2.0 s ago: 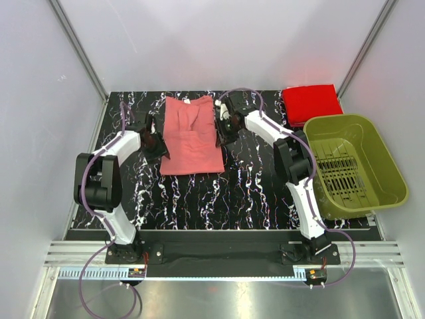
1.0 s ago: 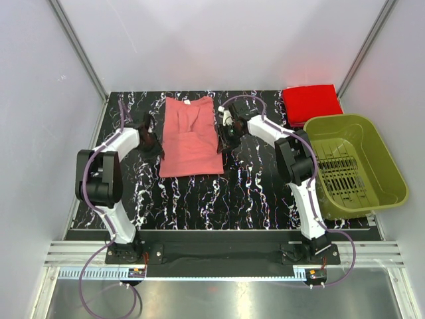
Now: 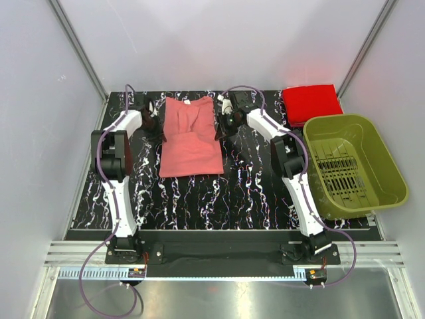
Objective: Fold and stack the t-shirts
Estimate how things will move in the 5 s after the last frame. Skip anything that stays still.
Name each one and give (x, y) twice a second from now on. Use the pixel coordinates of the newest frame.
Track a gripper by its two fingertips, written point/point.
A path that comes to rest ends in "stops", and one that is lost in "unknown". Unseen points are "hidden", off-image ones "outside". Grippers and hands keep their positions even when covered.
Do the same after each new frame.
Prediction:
salmon pink t-shirt: (191, 138) (189, 138) (189, 137) (189, 137) (189, 137) (189, 137) (198, 150) (205, 157) stops
robot's left gripper: (162, 141)/(165, 140) (161, 140)/(161, 140) (150, 141)/(159, 136) (153, 174)/(164, 168) (159, 172)/(159, 172) (159, 172)/(159, 172) (173, 187)/(173, 187) (173, 194)/(173, 194) (173, 195)/(173, 195) (173, 195)/(173, 195) (173, 189)/(173, 189)
robot's right gripper: (216, 139)/(217, 139) (217, 137)/(217, 137) (216, 136)/(224, 137) (220, 157)/(228, 158) (217, 165)/(223, 166) (217, 169)/(221, 170) (232, 182)/(232, 182) (240, 194)/(243, 195) (238, 198)/(245, 199) (238, 199)/(240, 199) (242, 195)/(242, 195)

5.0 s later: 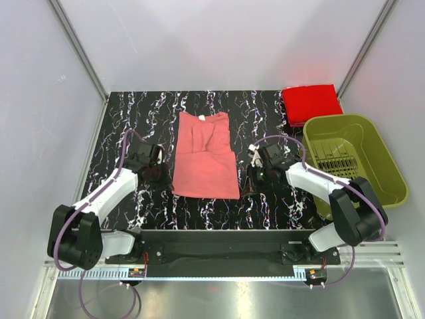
salmon pink t-shirt: (205, 158) (204, 158) (203, 155) (203, 151) (203, 146) (201, 137) (200, 126) (200, 120) stops
robot's left gripper: (173, 188)/(173, 188) (172, 194)/(172, 194) (172, 195)/(172, 195) (172, 190)/(172, 190) (172, 164)/(172, 164) (170, 113)/(170, 113) (177, 100)/(177, 100) (172, 90)/(179, 86) (162, 104)/(173, 101) (169, 127)/(177, 125) (176, 132)/(180, 131)
robot's right gripper: (242, 195)/(242, 195) (235, 199)/(242, 199) (237, 200)/(238, 200) (240, 196)/(240, 196) (237, 171)/(237, 171) (232, 122)/(232, 122) (229, 111)/(229, 111) (223, 99)/(235, 98) (222, 115)/(234, 115) (221, 132)/(230, 131) (220, 137)/(225, 137)

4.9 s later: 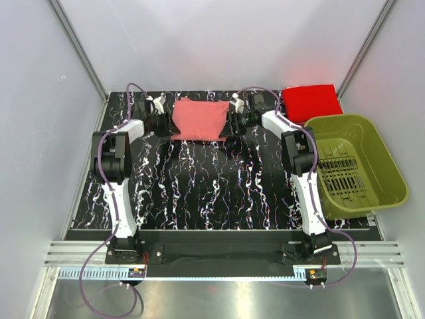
salmon pink t-shirt: (200, 120) (201, 129) (202, 144) (203, 146) (203, 146) (203, 146) (202, 140) (201, 120) stops
robot's left gripper: (175, 133)/(180, 132) (177, 139)/(177, 139) (168, 162)/(176, 158) (166, 132)/(174, 129) (174, 126)/(180, 125) (180, 126)/(180, 126) (181, 113)/(181, 113) (184, 97)/(184, 96) (174, 96)/(183, 91) (172, 105)/(180, 101) (187, 120)/(195, 116)
robot's right gripper: (219, 137)/(226, 137) (225, 147)/(225, 147) (225, 168)/(232, 168) (226, 141)/(235, 139) (228, 135)/(235, 132) (229, 131)/(229, 131) (229, 130)/(229, 130) (228, 111)/(230, 110) (238, 109)/(248, 111) (229, 105)/(240, 109) (229, 108)/(237, 113)

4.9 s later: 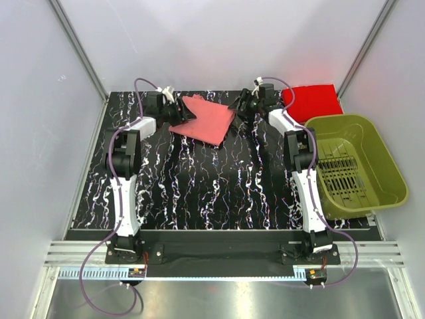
salmon pink t-shirt: (203, 120) (204, 121) (205, 134) (205, 137) stops
robot's left gripper: (187, 120)/(196, 116) (186, 127)/(194, 123) (182, 145)/(192, 140) (172, 155)/(182, 150) (176, 152)/(184, 147) (178, 152)/(180, 151) (173, 154)/(178, 152) (171, 154)/(175, 152) (173, 154)/(175, 152) (177, 154)/(177, 154) (173, 155)/(173, 155)
robot's right gripper: (229, 108)/(237, 113) (234, 114)/(234, 114) (232, 123)/(235, 124) (229, 120)/(237, 124) (228, 119)/(235, 123) (228, 120)/(234, 123) (229, 120)/(233, 122) (228, 119)/(233, 122) (227, 119)/(232, 122) (229, 121)/(231, 123) (230, 123)/(230, 123)

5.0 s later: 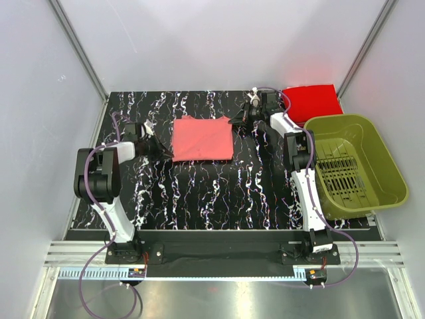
salmon pink t-shirt: (203, 139) (201, 140) (201, 140) (199, 136) (197, 134) (197, 134) (203, 133) (219, 129) (241, 123) (274, 109) (288, 106)
robot's left gripper: (173, 156)/(173, 156) (168, 157)/(170, 156) (171, 142)/(174, 140) (177, 135)/(180, 133) (176, 129)/(180, 126) (177, 129)/(181, 126) (179, 129)/(182, 127) (183, 129)/(188, 126) (188, 157)/(192, 155) (186, 160)/(191, 159) (186, 163)/(191, 162)
robot's right gripper: (230, 123)/(230, 123) (229, 124)/(229, 125) (227, 116)/(233, 122) (225, 116)/(235, 121) (221, 117)/(232, 122) (218, 120)/(229, 125) (227, 129)/(227, 129) (235, 117)/(235, 117) (262, 103)/(262, 103) (288, 82)/(288, 82) (314, 85)/(314, 85)

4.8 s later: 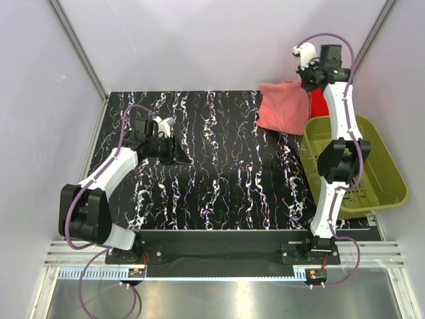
salmon pink t-shirt: (284, 108) (296, 101) (298, 92) (303, 93) (306, 96) (307, 95) (306, 97) (306, 100) (308, 100) stops
robot's right gripper: (304, 84)/(304, 84) (315, 77)/(315, 77) (314, 65)/(314, 65) (338, 74)/(338, 74) (328, 76)/(328, 76) (328, 72)/(328, 72) (330, 75)/(330, 75) (329, 80)/(329, 80) (332, 76)/(332, 76) (335, 73)/(335, 72) (328, 74)/(348, 65)

